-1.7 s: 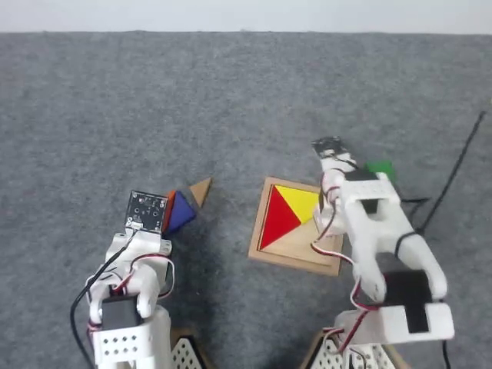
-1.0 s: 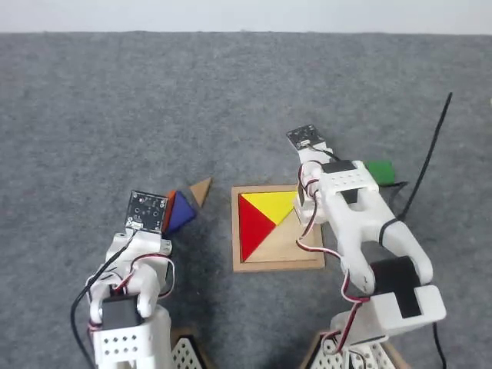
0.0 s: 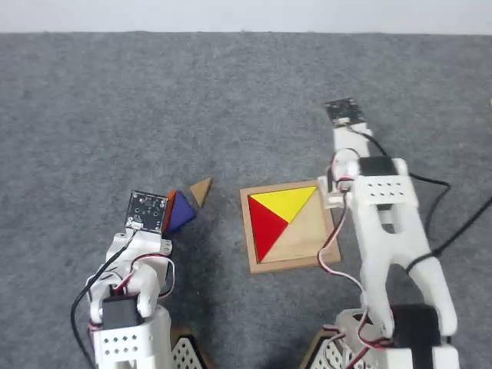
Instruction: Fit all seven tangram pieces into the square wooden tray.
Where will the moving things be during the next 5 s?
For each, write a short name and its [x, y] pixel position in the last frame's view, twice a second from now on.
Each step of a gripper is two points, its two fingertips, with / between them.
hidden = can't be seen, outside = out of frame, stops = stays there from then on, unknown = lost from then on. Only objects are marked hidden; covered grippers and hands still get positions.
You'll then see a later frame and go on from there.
orange parallelogram: [165, 212] [165, 212] [165, 212] [165, 212] [165, 212] [165, 212] [164, 212] [157, 211] [155, 212] [159, 205] [165, 193]
left gripper: [141, 251]/[158, 252] [141, 251]/[158, 252] [140, 247]/[157, 249] [132, 228]/[153, 234] [125, 210]/[150, 218] [153, 205]/[175, 218] [149, 212]/[168, 222] [145, 208]/[167, 218] [148, 207]/[166, 218] [154, 198]/[170, 210] [198, 191]/[214, 202]
right gripper: [331, 194]/[341, 192] [339, 204]/[349, 202] [347, 214]/[356, 213] [354, 228]/[363, 227] [360, 242]/[369, 241] [361, 254]/[371, 252] [361, 254]/[371, 252] [361, 254]/[371, 252] [361, 254]/[371, 252] [361, 254]/[371, 252] [372, 255]/[382, 254]

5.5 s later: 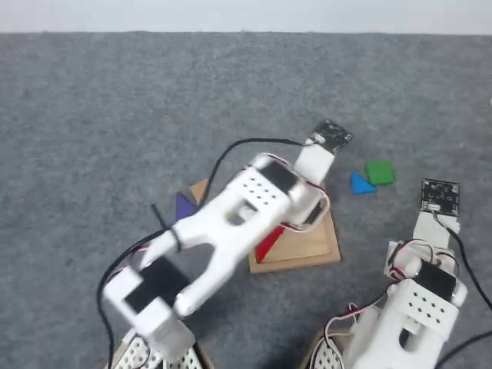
orange parallelogram: hidden hidden [312, 213] [311, 213] [311, 214] [310, 214] [311, 216] [307, 221] hidden hidden [316, 212]
left gripper: [293, 202]/[307, 212] [304, 206]/[320, 216] [291, 184]/[311, 193] [242, 184]/[266, 188] [193, 184]/[220, 183] [145, 184]/[175, 178] [145, 184]/[175, 178] [145, 184]/[175, 178] [145, 184]/[175, 178] stops
right gripper: [400, 257]/[409, 258] [400, 257]/[409, 258] [400, 257]/[409, 258] [374, 239]/[383, 239] [348, 221]/[358, 219] [323, 203]/[332, 200] [317, 195]/[327, 192] [309, 208]/[318, 205] [306, 213]/[315, 209] [303, 218]/[312, 214] [313, 211]/[322, 207]

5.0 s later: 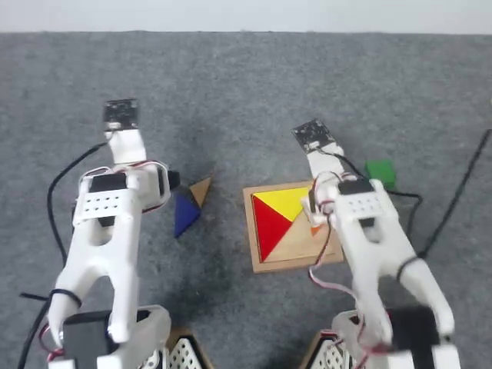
small brown triangle: [201, 191] hidden hidden [201, 191] [201, 192] [201, 192] [207, 194] [222, 192] hidden hidden hidden
left gripper: [148, 184]/[178, 179] [190, 194]/[222, 199] [181, 193]/[213, 197] [172, 192]/[204, 195] [183, 188]/[214, 193] [190, 188]/[216, 194] [199, 189]/[216, 195] [214, 187]/[229, 193] [261, 200]/[277, 207] [288, 206]/[304, 212] [299, 208]/[317, 214]
right gripper: [313, 211]/[322, 207] [347, 212]/[358, 210] [354, 192]/[369, 189] [361, 171]/[379, 168] [369, 200]/[386, 198] [373, 226]/[390, 224] [371, 235]/[388, 234] [371, 235]/[388, 233] [372, 234]/[389, 233] [378, 233]/[395, 233] [381, 233]/[397, 234]

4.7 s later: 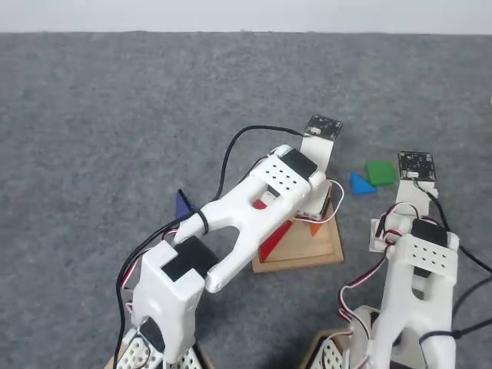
small brown triangle: hidden hidden [307, 213] [304, 216] [301, 222] [300, 229] [298, 235] [297, 239] [296, 240] [300, 230] [302, 220]
left gripper: [299, 208]/[315, 214] [297, 207]/[317, 213] [283, 186]/[301, 191] [289, 196]/[304, 204] [289, 201]/[304, 208] [294, 207]/[308, 216] [297, 212]/[310, 221] [289, 212]/[302, 221] [280, 226]/[292, 237] [280, 229]/[293, 239] [261, 217]/[276, 226]
right gripper: [381, 233]/[397, 234] [381, 233]/[397, 234] [381, 233]/[397, 234] [381, 233]/[397, 234] [381, 233]/[397, 234] [381, 233]/[397, 234] [381, 233]/[397, 234] [381, 233]/[397, 234] [381, 233]/[397, 234] [381, 233]/[397, 234] [376, 223]/[394, 222]

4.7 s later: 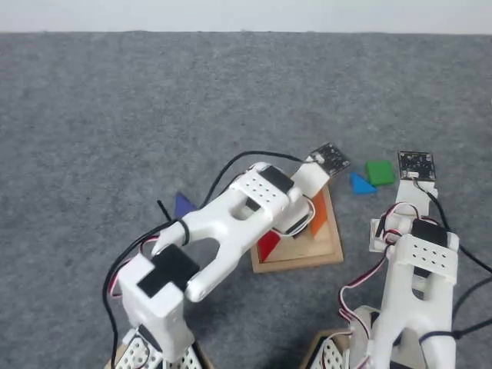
square wooden tray: [292, 225] [292, 221] [293, 216] stops
orange parallelogram: [317, 211] [316, 206] [316, 201] [316, 197] [316, 197] [316, 197] [316, 197] hidden hidden hidden hidden
small brown triangle: [302, 224] [302, 217] [303, 211] [303, 206] [303, 206] [303, 206] [303, 206] hidden hidden hidden hidden
green square: [380, 172] hidden hidden hidden [380, 172] [379, 173] [374, 168] hidden hidden hidden [302, 232]
left gripper: [283, 224]/[296, 234] [246, 212]/[263, 220] [210, 201]/[230, 206] [181, 192]/[203, 194] stops
right gripper: [381, 233]/[397, 234] [373, 216]/[392, 215] [365, 199]/[388, 196] [359, 184]/[385, 180] [363, 175]/[391, 170] [366, 175]/[392, 169] [362, 172]/[386, 163] [319, 202]/[341, 189] [290, 227]/[310, 212] [293, 228]/[314, 213] [296, 229]/[317, 214]

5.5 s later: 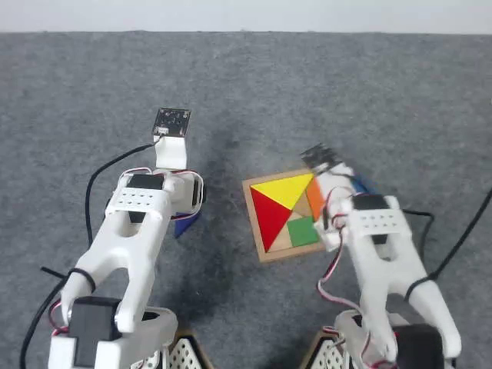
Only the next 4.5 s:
square wooden tray: [293, 213] [293, 213] [292, 213] [292, 213] [293, 213] [286, 216] [279, 219] stops
large red triangle: [270, 217] [270, 217] [268, 216] [268, 216] [269, 217] [263, 223] [257, 228] stops
large yellow triangle: [286, 189] [286, 189] [286, 189] [286, 189] [286, 189] [275, 193] [265, 197] stops
orange parallelogram: [316, 197] hidden hidden [316, 197] [316, 197] hidden hidden [294, 195] [294, 195] hidden
green square: [302, 231] [299, 233] [298, 233] hidden hidden hidden hidden [287, 231] stops
right gripper: [324, 237]/[337, 230] [311, 238]/[321, 231] [304, 230]/[314, 224] [282, 238]/[291, 231] [282, 244]/[291, 237] [281, 239]/[289, 231] [279, 234]/[287, 226] [282, 234]/[286, 223] [285, 234]/[286, 224] [288, 230]/[290, 219]

